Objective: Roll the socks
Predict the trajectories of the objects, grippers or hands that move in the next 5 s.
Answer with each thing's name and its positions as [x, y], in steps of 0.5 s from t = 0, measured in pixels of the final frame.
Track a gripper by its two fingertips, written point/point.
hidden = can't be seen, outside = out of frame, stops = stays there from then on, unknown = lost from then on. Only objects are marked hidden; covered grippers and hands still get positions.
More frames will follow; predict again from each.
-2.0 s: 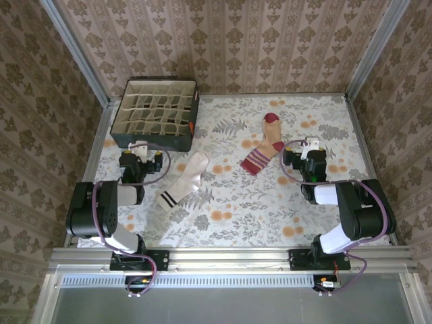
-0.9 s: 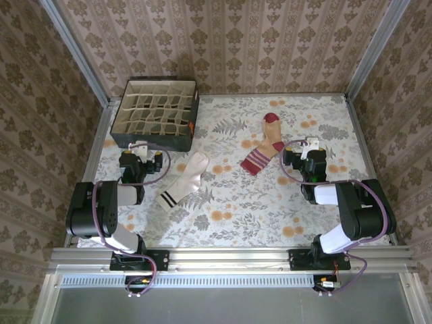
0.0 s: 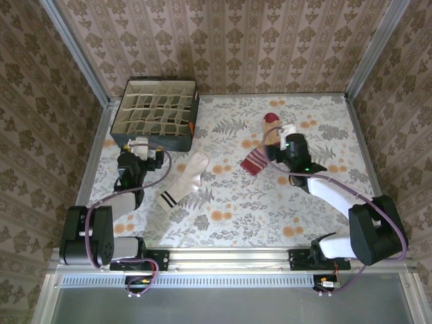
tan sock with maroon toe and striped cuff: [265, 145] [265, 145] [261, 151] [252, 163] [249, 168] [247, 172] stops
robot's left gripper: [133, 145]/[157, 148] [158, 145]/[181, 152] [172, 150]/[194, 160] [178, 159]/[198, 171] [181, 165]/[195, 176] [214, 178]/[219, 194] [227, 185]/[227, 201] [228, 195]/[228, 205] [231, 198]/[231, 198] stops
robot's right gripper: [271, 144]/[292, 140] [245, 168]/[258, 159] [237, 173]/[248, 169] [227, 196]/[237, 189] [233, 201]/[234, 200] [235, 202]/[235, 201] [235, 202]/[235, 201] [235, 202]/[235, 202] [233, 199]/[241, 197] [236, 199]/[245, 197] [236, 197]/[246, 195]

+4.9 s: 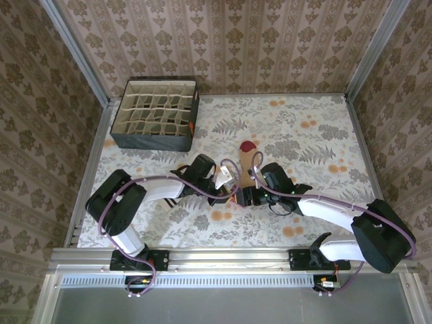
robot's left gripper: [231, 197]/[231, 197] [233, 197]/[233, 197] [233, 197]/[233, 197] [226, 192]/[228, 196] [233, 193]/[234, 202] [233, 181]/[237, 193] [236, 182]/[240, 188] [236, 184]/[239, 188] [236, 184]/[240, 187] [229, 183]/[231, 193] [244, 194]/[242, 202]
robot's right gripper: [236, 197]/[245, 195] [237, 199]/[246, 197] [242, 201]/[244, 201] [247, 200]/[247, 200] [247, 199]/[247, 199] [248, 199]/[248, 199] [248, 199]/[253, 198] [250, 195]/[260, 194] [250, 197]/[253, 197] [256, 198]/[256, 198] [260, 201]/[260, 201]

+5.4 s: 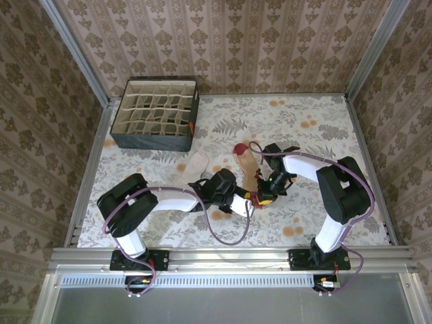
robot's left gripper: [248, 197]/[245, 205] [248, 199]/[245, 208] [247, 206]/[247, 206] [244, 205]/[244, 205] [245, 200]/[245, 200] [243, 197]/[243, 197] [242, 194]/[242, 194] [236, 190]/[236, 193] [245, 196]/[243, 203] [246, 192]/[244, 201] [244, 196]/[244, 197]
robot's right gripper: [261, 203]/[261, 203] [261, 204]/[261, 204] [256, 200]/[264, 201] [254, 194]/[256, 194] [247, 196]/[253, 197] [246, 197]/[253, 198] [252, 196]/[253, 196] [254, 195]/[255, 196] [254, 196]/[255, 196] [253, 196]/[254, 196] [254, 193]/[260, 195]

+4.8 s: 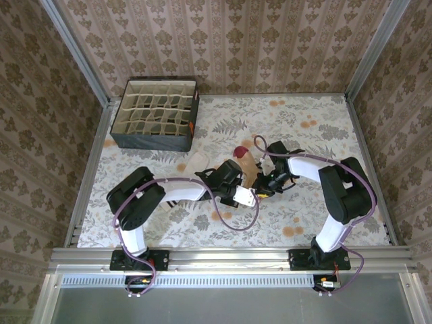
tan sock with maroon toe and striped cuff: [250, 175] [251, 178] [251, 181] [250, 181] [249, 180] [249, 180] [249, 180] [251, 181] stops
robot's left gripper: [245, 195]/[245, 195] [245, 201]/[245, 201] [245, 200]/[245, 200] [245, 198]/[245, 198] [241, 195]/[241, 198] [244, 201]/[242, 210] [247, 196]/[245, 204] [246, 201]/[246, 201] stops
robot's right gripper: [253, 196]/[255, 196] [257, 189]/[260, 190] [253, 194]/[258, 196] [250, 198]/[256, 199] [254, 198]/[254, 198] [254, 198]/[254, 198] [254, 198]/[254, 198] [257, 196]/[263, 197] [258, 194]/[265, 194] [254, 197]/[262, 198] [256, 195]/[257, 195]

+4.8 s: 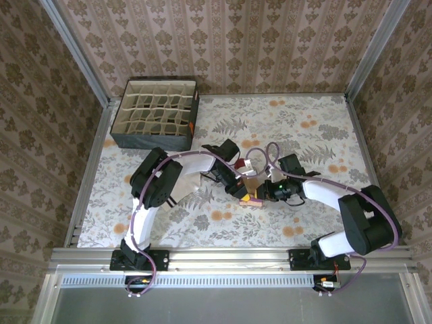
robot's left gripper: [247, 198]/[247, 198] [239, 193]/[240, 200] [246, 201]/[244, 210] [250, 196]/[249, 198] [245, 198]/[245, 198] [245, 197]/[245, 197] [246, 197]/[246, 197] [240, 201]/[241, 207] [244, 190]/[243, 201] [246, 191]/[245, 198] [248, 193]/[248, 194]
robot's right gripper: [256, 196]/[257, 196] [257, 195]/[258, 195] [257, 196]/[258, 196] [258, 195]/[259, 195] [259, 188]/[267, 191] [256, 183]/[265, 184] [253, 192]/[258, 192] [253, 191]/[254, 191] [251, 192]/[253, 192] [251, 193]/[252, 194] [257, 193]/[266, 195]

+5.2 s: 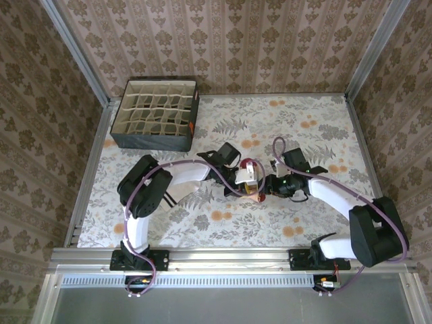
tan sock with maroon toe and striped cuff: [250, 182] [249, 184] [247, 185] [246, 185] [245, 185] [245, 185] [246, 185] [248, 187] [251, 190] [253, 193] [254, 193]
robot's left gripper: [247, 193]/[247, 194] [246, 195]/[246, 195] [243, 193]/[244, 194] [241, 192]/[241, 192] [234, 187]/[235, 191] [238, 193]/[237, 202] [241, 186]/[239, 195] [244, 194]/[244, 194] [246, 196]/[246, 196] stops
robot's right gripper: [258, 190]/[267, 192] [250, 180]/[258, 180] [244, 187]/[252, 187] [247, 189]/[248, 189] [247, 189]/[247, 189] [248, 189]/[248, 189] [247, 189]/[248, 189] [251, 189]/[260, 191] [256, 191]/[265, 193] [254, 194]/[261, 196] [259, 195]/[260, 195]

